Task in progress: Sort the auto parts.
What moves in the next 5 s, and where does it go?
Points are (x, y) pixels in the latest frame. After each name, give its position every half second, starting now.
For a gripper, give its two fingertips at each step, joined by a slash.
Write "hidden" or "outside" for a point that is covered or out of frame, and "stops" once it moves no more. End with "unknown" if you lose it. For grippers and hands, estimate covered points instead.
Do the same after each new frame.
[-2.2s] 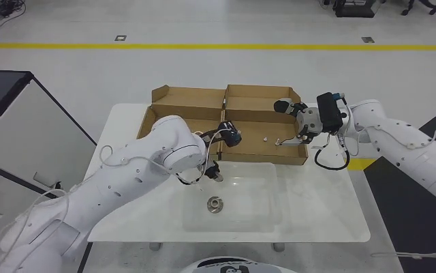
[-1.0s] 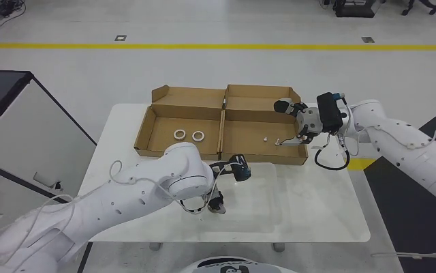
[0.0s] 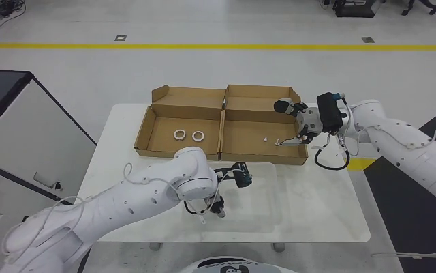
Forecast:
metal flange hub: (215, 205) (215, 205) (215, 205) (215, 205) (215, 205) (215, 204) (215, 204) (216, 202) (217, 192) (214, 182) (215, 174)
robot's left gripper: (212, 179)/(222, 219) (214, 193)/(219, 212) (214, 194)/(218, 214) (214, 195)/(218, 214) (213, 197)/(217, 213) (212, 197)/(216, 212) (212, 196)/(216, 212) (214, 200)/(215, 206) (216, 189)/(218, 195) (210, 180)/(212, 186) (215, 170)/(217, 176)

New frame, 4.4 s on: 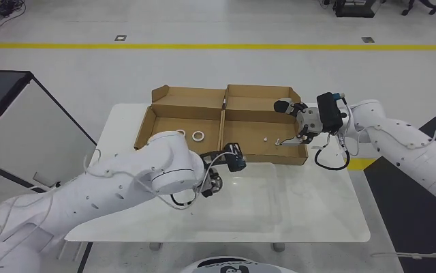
metal flange hub: (214, 183) (215, 175) (215, 170) (213, 169) (211, 168) (197, 161) (145, 145) (121, 139) (104, 134) (133, 139) (125, 133)
robot's left gripper: (211, 181)/(213, 187) (214, 172)/(216, 177) (215, 169)/(214, 175) (215, 167)/(213, 174) (215, 163)/(213, 170) (204, 156)/(197, 165) (147, 139)/(136, 148) (137, 134)/(124, 143) (109, 129)/(94, 138) (151, 138)/(141, 146) (129, 130)/(117, 138)

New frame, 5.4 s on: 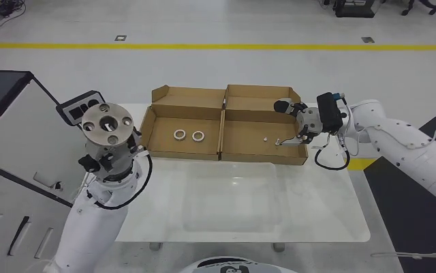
metal flange hub: (108, 126) (114, 125) (121, 125) (143, 126) (166, 126) (186, 124) (193, 111) (194, 100) (186, 97) (180, 102) (169, 111)
robot's left gripper: (120, 123)/(106, 131) (141, 129)/(130, 137) (131, 123)/(119, 130) (131, 123)/(119, 130) (131, 123)/(119, 130) (201, 128)/(196, 132) (207, 112)/(208, 114) (193, 101)/(195, 101) (187, 98)/(189, 98) (177, 104)/(181, 103) (166, 114)/(170, 113)

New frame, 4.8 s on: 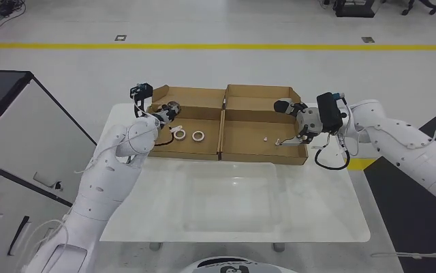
metal flange hub: (173, 109) (162, 115) (163, 122) hidden hidden hidden hidden (162, 132) stops
robot's left gripper: (171, 111)/(175, 110) (160, 118)/(164, 116) (159, 123)/(163, 122) (158, 128)/(163, 127) (158, 132)/(163, 131) (159, 133)/(163, 132) (149, 132)/(172, 126) (151, 122)/(184, 114) (155, 118)/(185, 115) (141, 114)/(167, 120) (128, 114)/(153, 123)

